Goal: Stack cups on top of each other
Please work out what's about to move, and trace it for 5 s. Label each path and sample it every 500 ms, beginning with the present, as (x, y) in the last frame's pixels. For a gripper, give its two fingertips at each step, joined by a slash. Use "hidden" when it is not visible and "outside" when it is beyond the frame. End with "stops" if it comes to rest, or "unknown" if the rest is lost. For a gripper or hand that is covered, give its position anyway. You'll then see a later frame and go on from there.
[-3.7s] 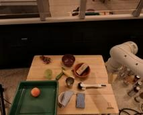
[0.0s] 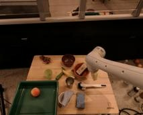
robot's right gripper: (95, 80)/(88, 67) (92, 79)/(84, 66) (89, 78)/(82, 65) (87, 78)/(79, 66) (84, 80)/(74, 69) (80, 83)/(67, 75) (79, 84)/(64, 79) (77, 84)/(62, 80) (76, 85)/(61, 82) (76, 84)/(61, 82) (74, 84)/(65, 83)

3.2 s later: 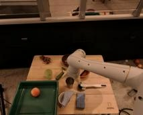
small metal cup: (70, 82) (70, 82) (70, 82) (70, 82) (70, 82) (70, 82) (71, 81) (69, 80) (67, 79) (65, 77) (63, 76)
robot's right gripper: (78, 84)/(63, 79) (76, 85)/(61, 81) (76, 85)/(61, 82) (76, 84)/(62, 82) (72, 84)/(67, 84) (70, 83)/(69, 83) (71, 82)/(70, 82) (71, 81)/(70, 80) (69, 78)/(68, 78) (65, 76)/(64, 76) (62, 75)/(61, 75)

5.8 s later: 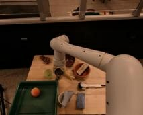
small metal cup: (59, 74) (58, 74) (57, 74) (57, 73) (55, 70) (53, 68) (50, 67) (48, 67) (48, 68) (47, 69) (47, 70)
robot's right gripper: (59, 75)/(58, 75) (57, 75)/(56, 75) (57, 75)/(56, 75) (56, 74)/(55, 74) (55, 72)/(54, 72) (53, 69)/(52, 69) (50, 68)/(49, 68) (48, 68)/(47, 68) (47, 69)/(46, 69) (48, 71)/(44, 71) (53, 72)/(40, 71)

